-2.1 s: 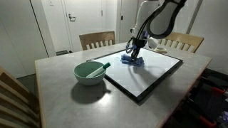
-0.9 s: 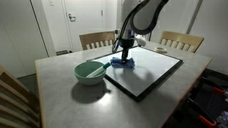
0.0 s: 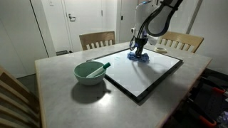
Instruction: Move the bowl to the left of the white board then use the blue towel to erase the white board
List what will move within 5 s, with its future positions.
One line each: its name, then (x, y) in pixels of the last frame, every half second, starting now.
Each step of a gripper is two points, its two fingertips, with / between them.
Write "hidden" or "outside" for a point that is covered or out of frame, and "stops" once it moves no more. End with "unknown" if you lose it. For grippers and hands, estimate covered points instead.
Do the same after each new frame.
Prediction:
blue towel: (138, 57) (137, 57) (131, 58) (121, 60) (115, 62) (121, 60) (127, 59) (136, 56) (135, 56) (125, 58) (118, 58)
gripper: (138, 58)/(138, 59) (138, 58)/(138, 59) (131, 59)/(131, 60) (122, 60)/(122, 61) (116, 63)/(116, 63) (117, 63)/(117, 64) (127, 59)/(127, 60) (138, 57)/(138, 58) (136, 57)/(136, 58) (125, 58)/(125, 59) (118, 59)/(118, 60)

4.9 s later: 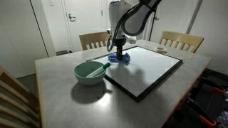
blue towel: (119, 58) (115, 58) (120, 55) (129, 53) (120, 55) (115, 56) (121, 53) (123, 53) (113, 56) (117, 56) (127, 56)
gripper: (120, 59)/(120, 60) (115, 59)/(115, 60) (121, 56)/(121, 57) (130, 53)/(130, 54) (121, 55)/(121, 56) (114, 57)/(114, 58) (121, 54)/(122, 55) (124, 53)/(124, 54) (113, 57)/(113, 58) (115, 57)/(115, 57) (128, 56)/(128, 57)

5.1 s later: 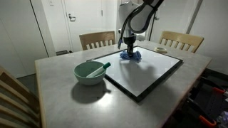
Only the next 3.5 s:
blue towel: (130, 56) (136, 54) (145, 51) (145, 49) (141, 48) stops
gripper: (131, 57)/(131, 57) (136, 55)/(136, 56) (147, 51)/(147, 51) (148, 48)/(147, 48) (141, 49)/(140, 49) (145, 48)/(145, 49) (143, 49)/(142, 49) (142, 43)/(139, 46)

